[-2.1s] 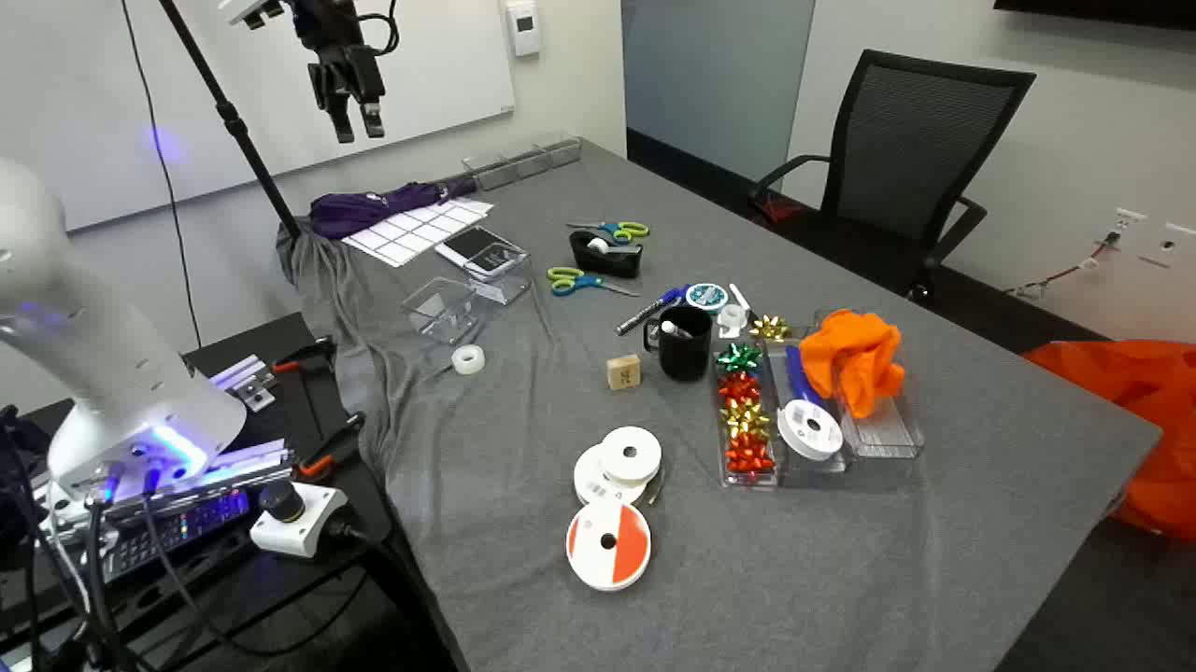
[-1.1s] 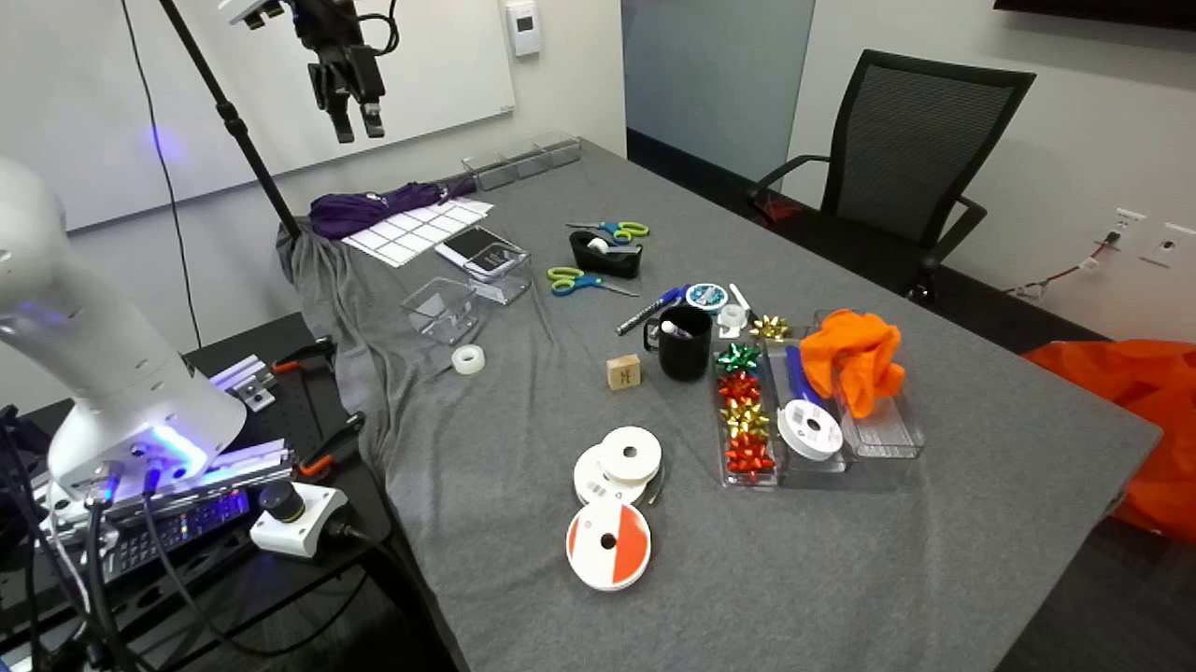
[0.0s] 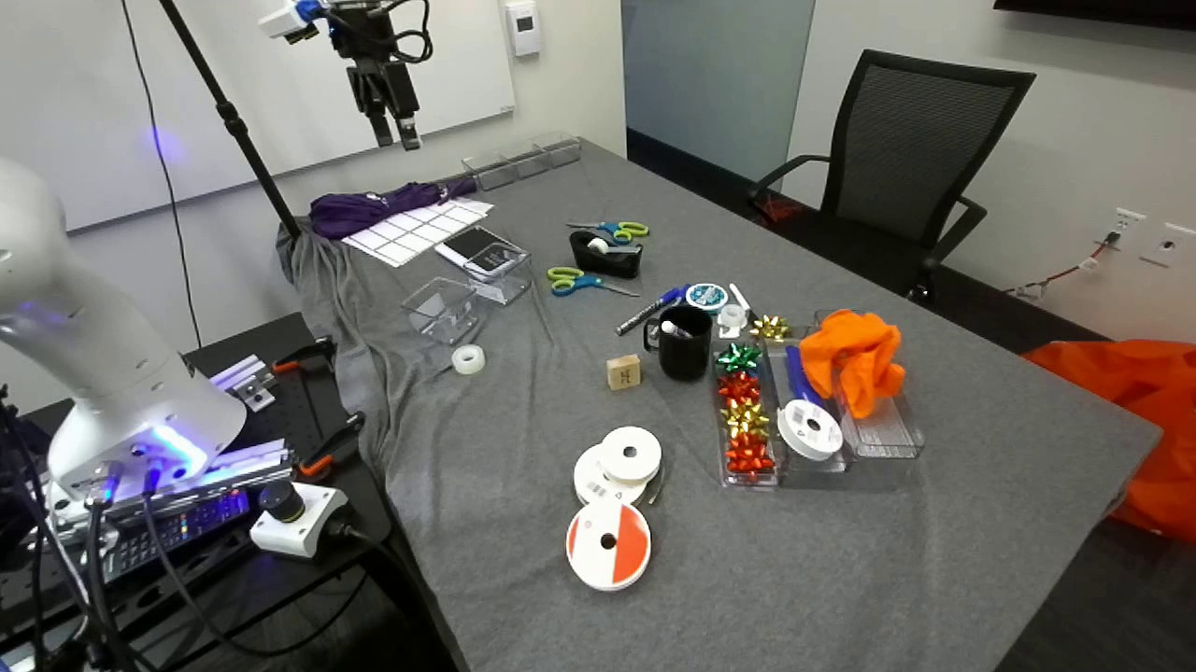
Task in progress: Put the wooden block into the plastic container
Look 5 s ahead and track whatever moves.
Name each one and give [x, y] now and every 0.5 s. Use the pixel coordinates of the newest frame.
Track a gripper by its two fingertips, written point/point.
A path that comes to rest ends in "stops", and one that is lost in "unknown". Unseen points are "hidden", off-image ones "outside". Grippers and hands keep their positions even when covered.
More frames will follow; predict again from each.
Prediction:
gripper: [413, 145]/[388, 143] [473, 168]/[453, 156] [488, 176]/[468, 163] [488, 177]/[469, 163] [512, 207]/[494, 182] [546, 249]/[532, 217] [576, 281]/[558, 246] [602, 308]/[578, 280] [607, 312]/[582, 285] [604, 330]/[586, 299] [613, 354]/[600, 321]

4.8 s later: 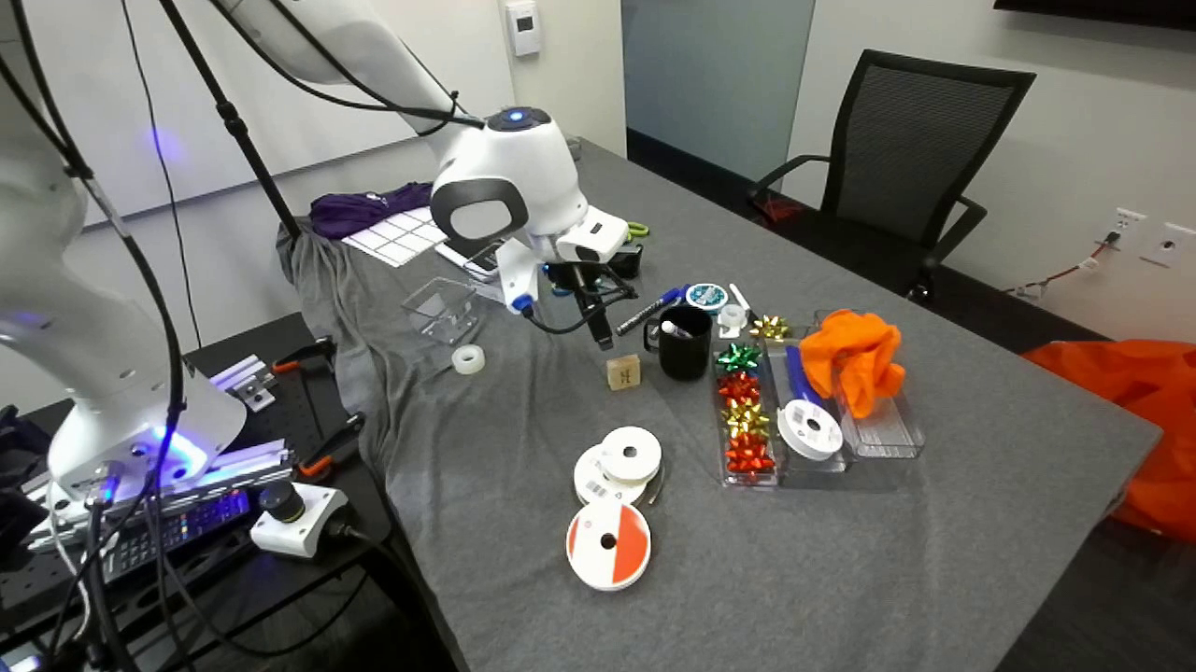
gripper: [608, 345]/[594, 312] [621, 365]/[608, 332] [633, 358]/[625, 338] [635, 362]/[624, 336] [632, 368]/[618, 334] [633, 360]/[620, 327] [632, 354]/[619, 321] [638, 356]/[625, 321] [641, 365]/[627, 328] [636, 371]/[624, 339] [634, 371]/[629, 357]

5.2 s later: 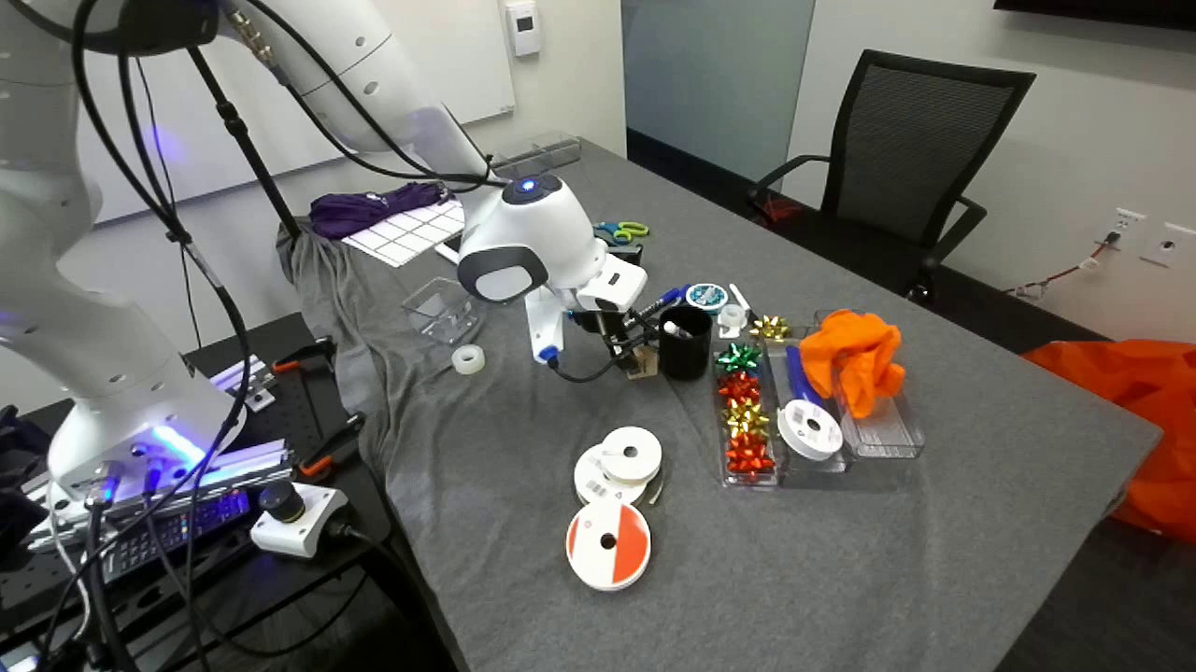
small wooden block: [641, 362] [637, 348] [608, 312] [569, 278] [547, 270] [511, 267] [499, 264] [497, 268] [496, 277] [496, 286] [495, 293]
gripper: [635, 370]/[631, 360] [633, 360]/[628, 350] [607, 321]/[600, 313] [564, 283]/[554, 277] [560, 281]/[550, 275] [517, 270]/[506, 268] [501, 262]/[489, 260] [499, 266]/[487, 264] [501, 271]/[490, 269] [510, 275]/[480, 268] [508, 258]/[470, 250]

